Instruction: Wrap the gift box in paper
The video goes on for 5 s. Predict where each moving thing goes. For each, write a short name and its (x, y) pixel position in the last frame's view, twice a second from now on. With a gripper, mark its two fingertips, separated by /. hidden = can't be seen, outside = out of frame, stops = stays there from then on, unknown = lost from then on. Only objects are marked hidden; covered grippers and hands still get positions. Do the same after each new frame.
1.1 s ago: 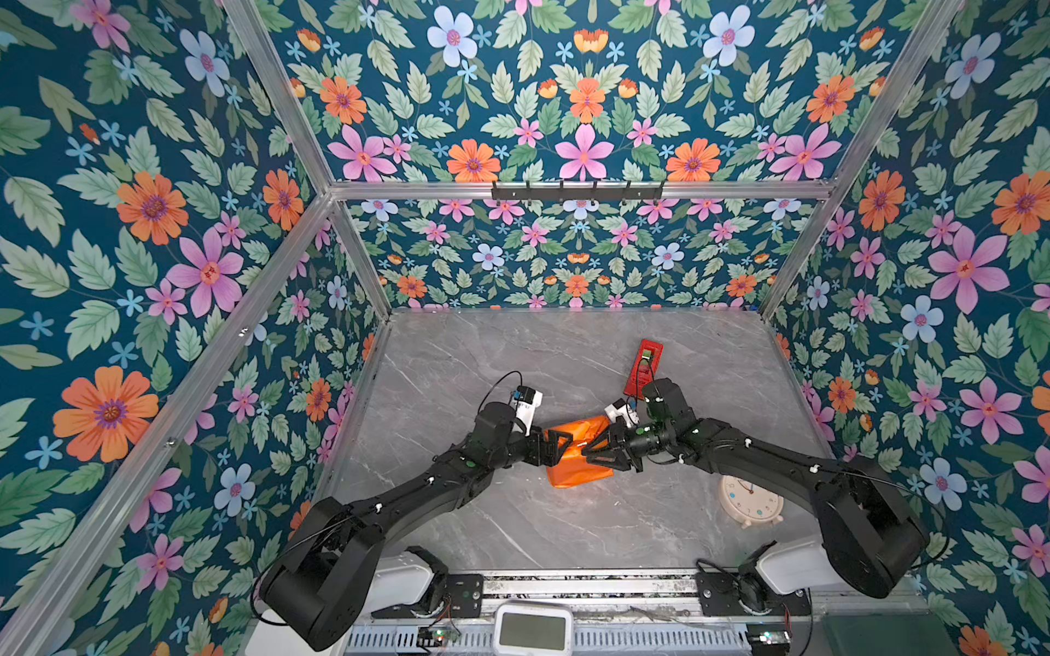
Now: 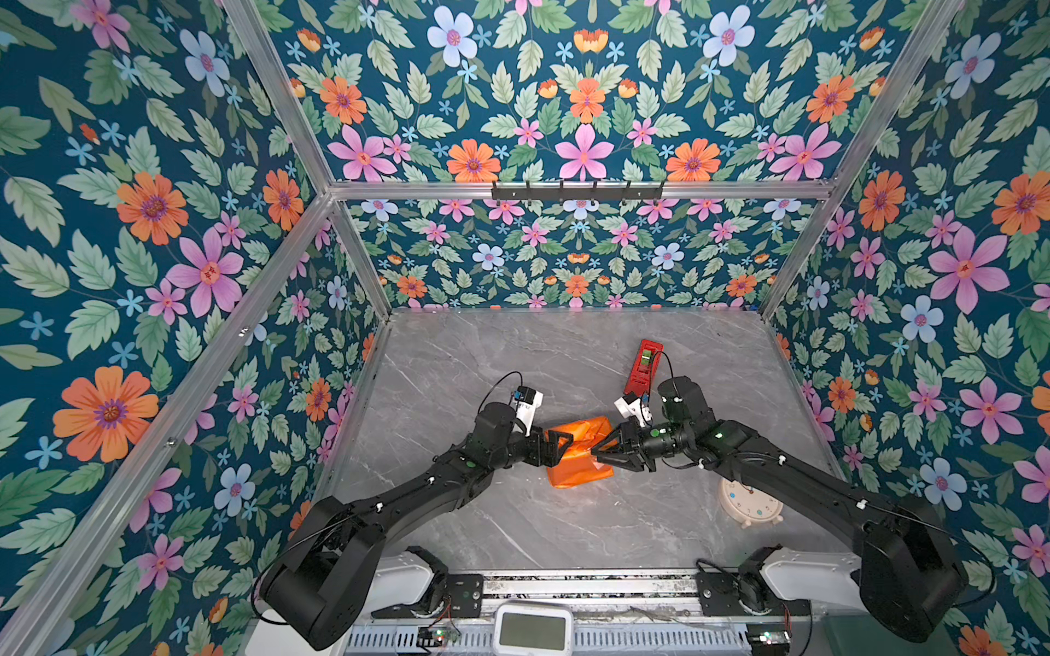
orange paper-wrapped gift box: (579, 453) (579, 453) (579, 453) (579, 453) (579, 453) (579, 453) (579, 453) (579, 453) (580, 451) (579, 447) (570, 420)
robot's left gripper: (542, 433)/(571, 441) (543, 433)/(572, 441) (543, 433)/(572, 441) (543, 433)/(572, 441) (543, 433)/(572, 441) (543, 433)/(572, 441) (543, 434)/(573, 442) (544, 433)/(573, 441) (542, 430)/(573, 438) (532, 394)/(566, 402) (490, 393)/(526, 391)
robot's right gripper: (591, 451)/(596, 457) (596, 447)/(597, 448) (582, 438)/(583, 438) (580, 432)/(580, 432) (583, 431)/(585, 432) (580, 435)/(581, 435) (580, 450)/(581, 450) (590, 457)/(591, 457) (591, 449)/(591, 449) (588, 462)/(588, 462) (583, 408)/(584, 408)

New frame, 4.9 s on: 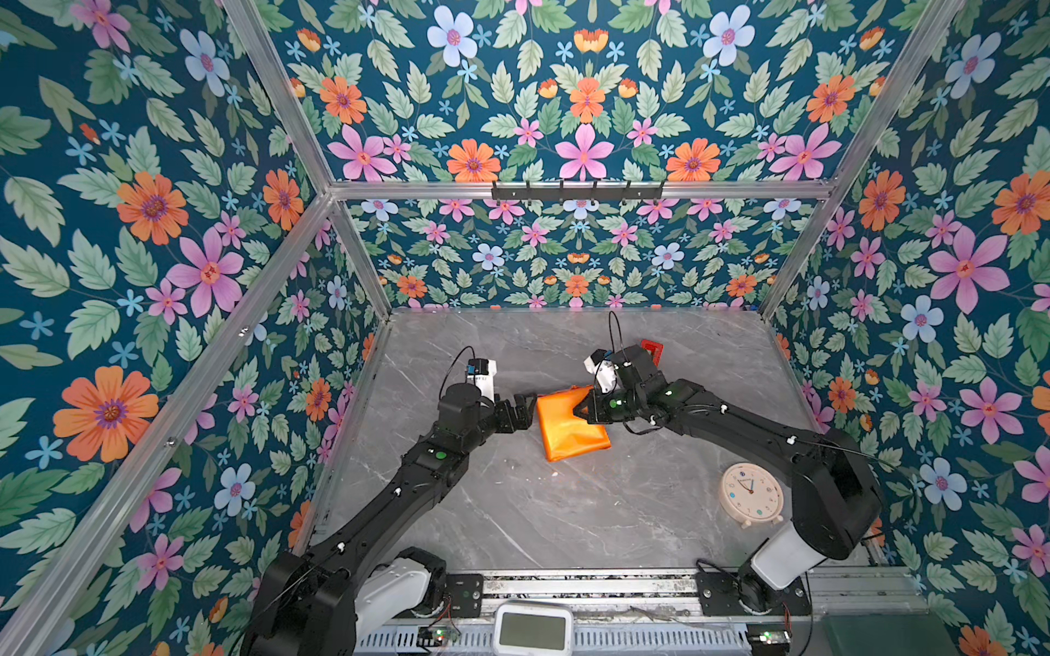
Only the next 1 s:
robot's left gripper: (499, 396)/(535, 395) (422, 399)/(466, 390) (409, 404)/(450, 397)
robot's right gripper: (574, 411)/(574, 411) (679, 397)/(722, 403) (709, 406)/(749, 415)

